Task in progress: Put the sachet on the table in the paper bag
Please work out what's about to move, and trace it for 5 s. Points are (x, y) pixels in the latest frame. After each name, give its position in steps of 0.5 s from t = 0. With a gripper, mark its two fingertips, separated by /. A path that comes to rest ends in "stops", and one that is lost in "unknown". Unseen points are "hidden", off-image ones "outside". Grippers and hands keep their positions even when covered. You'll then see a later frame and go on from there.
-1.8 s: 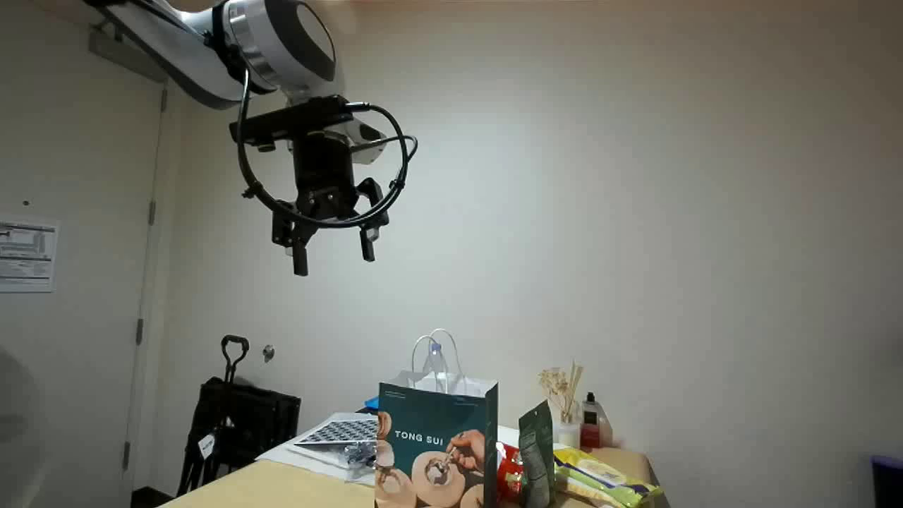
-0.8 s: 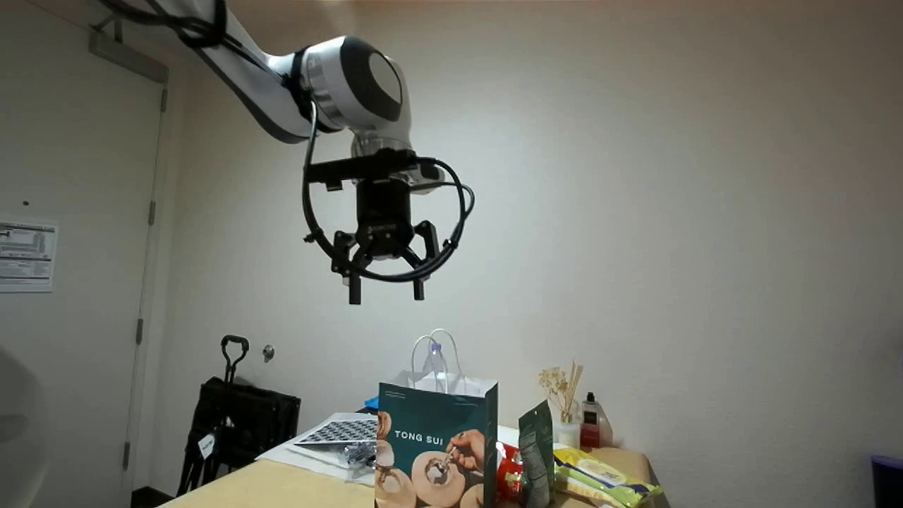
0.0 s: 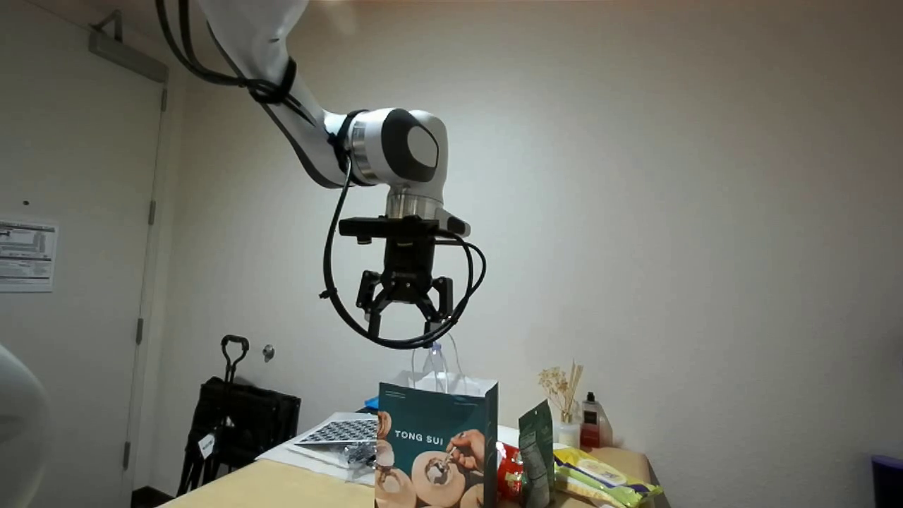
gripper: (426, 348)/(376, 340) (487, 383)/(433, 367) (537, 428)/(477, 396) (550, 452)/(487, 422) (559, 490)/(498, 464) (566, 501)/(500, 477) outside outside outside outside outside

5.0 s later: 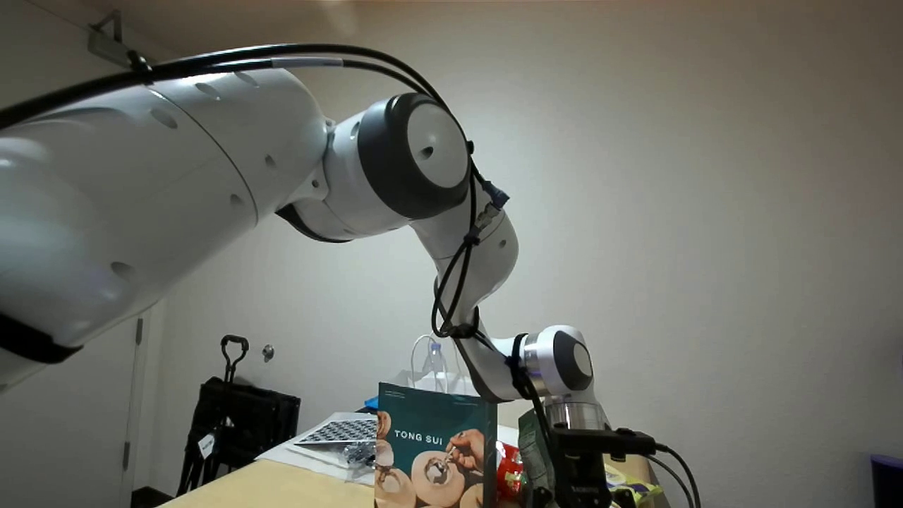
blue sachet: hidden hidden hidden hidden hidden hidden (532, 497) (529, 483) (538, 421) (531, 333) (509, 305)
gripper: outside outside outside outside outside outside (551, 497)/(548, 498) (534, 441)/(531, 443) (541, 410)/(538, 412) (528, 288)/(527, 291) (501, 270)/(501, 272)

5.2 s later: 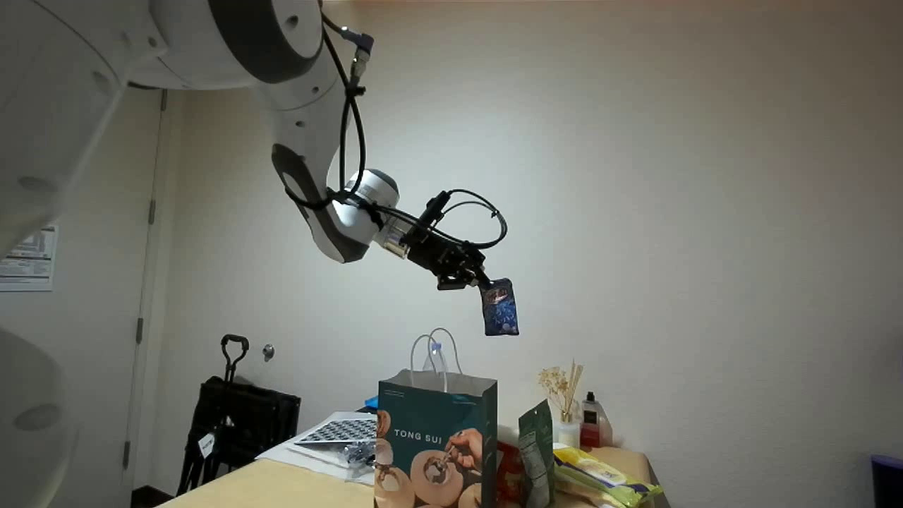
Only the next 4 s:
blue sachet: (499, 308) (478, 319) (456, 331) (437, 331) (422, 300) (424, 315) (449, 356) (460, 384) hidden
gripper: (491, 284)/(490, 286) (480, 302)/(479, 304) (460, 309)/(460, 311) (429, 311)/(428, 313) (408, 271)/(407, 273) (404, 289)/(404, 291) (447, 324)/(446, 326) (453, 320)/(446, 337) (446, 297)/(435, 330)

